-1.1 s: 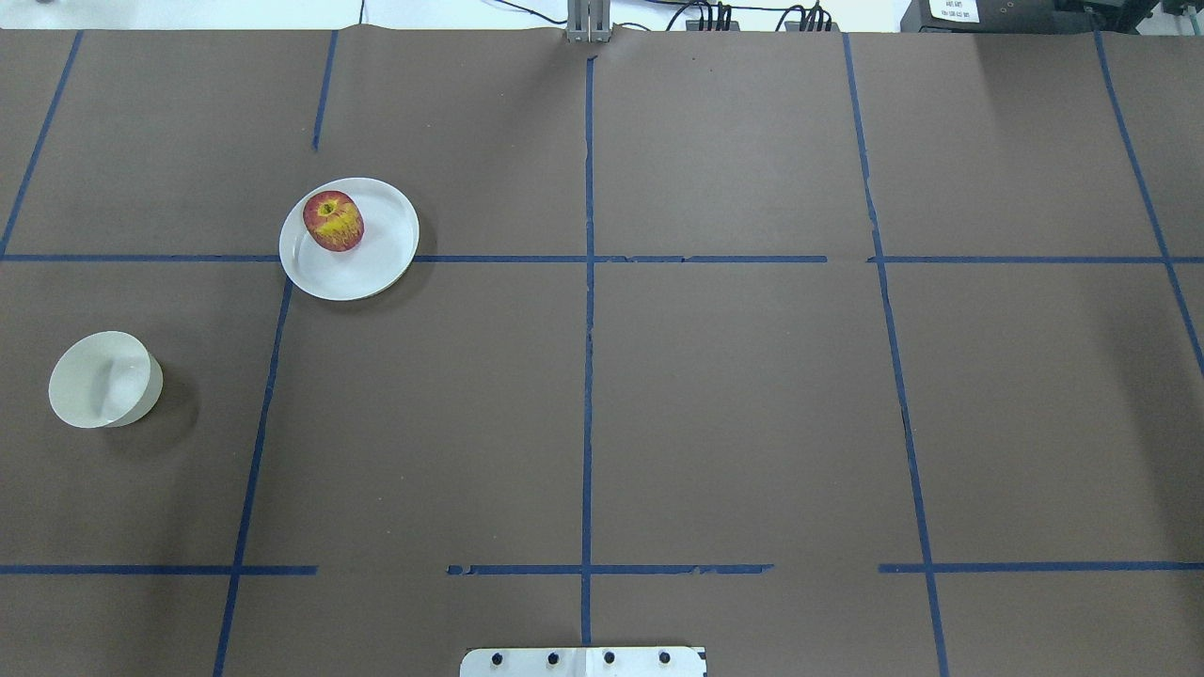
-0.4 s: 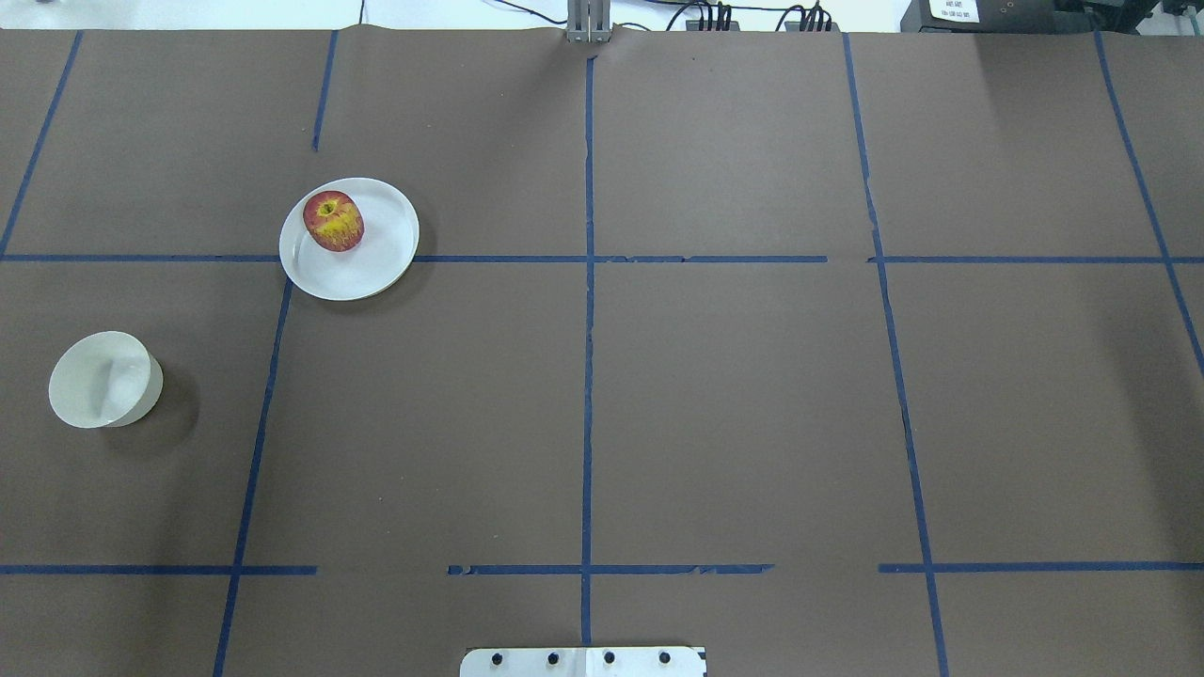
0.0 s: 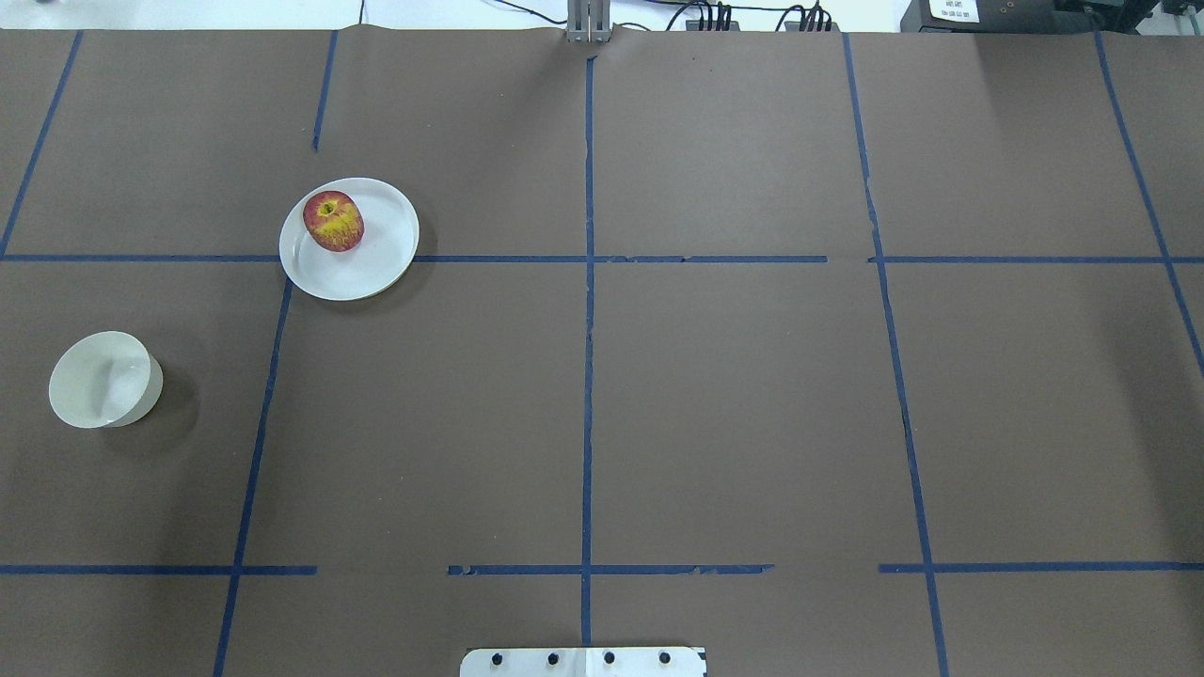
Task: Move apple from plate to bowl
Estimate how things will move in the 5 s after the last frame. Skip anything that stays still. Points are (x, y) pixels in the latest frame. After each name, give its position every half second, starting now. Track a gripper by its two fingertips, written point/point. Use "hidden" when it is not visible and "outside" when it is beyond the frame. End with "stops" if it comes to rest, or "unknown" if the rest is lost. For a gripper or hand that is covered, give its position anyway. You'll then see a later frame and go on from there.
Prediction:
red and yellow apple: (333, 220) (333, 220) (333, 220) (333, 220) (333, 220) (333, 220) (333, 220) (315, 190) (212, 222) (98, 262) (70, 296)
robot's left gripper: outside outside (101, 161)/(173, 167) (232, 189)/(301, 188) (286, 211)/(353, 208) (302, 232)/(366, 229) (310, 236)/(365, 234) (299, 209)/(347, 206) (223, 194)/(274, 194) (74, 256)/(132, 266) (4, 322)/(61, 327)

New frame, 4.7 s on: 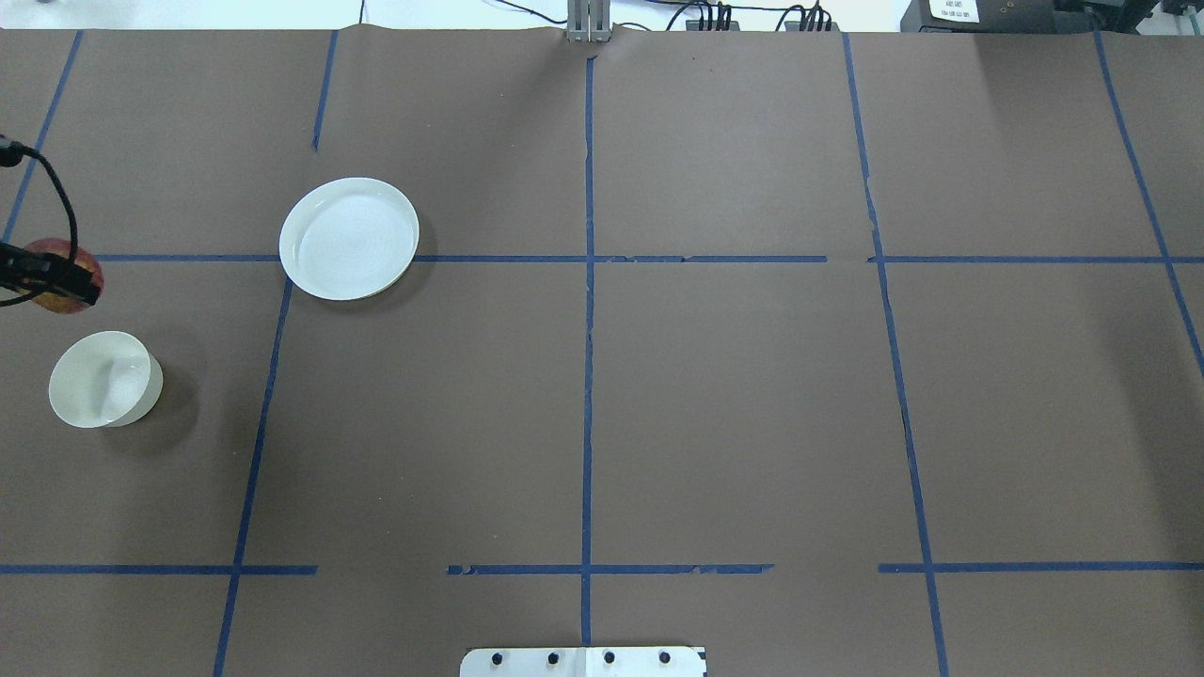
red and yellow apple: (62, 275) (73, 306) (85, 338) (96, 370) (111, 377) stops
robot's left gripper: (38, 284)/(96, 294) (9, 331)/(65, 333) (53, 366)/(107, 365) (73, 385)/(126, 383) (73, 386)/(132, 384) (58, 381)/(129, 382) outside/(24, 339) outside outside stops

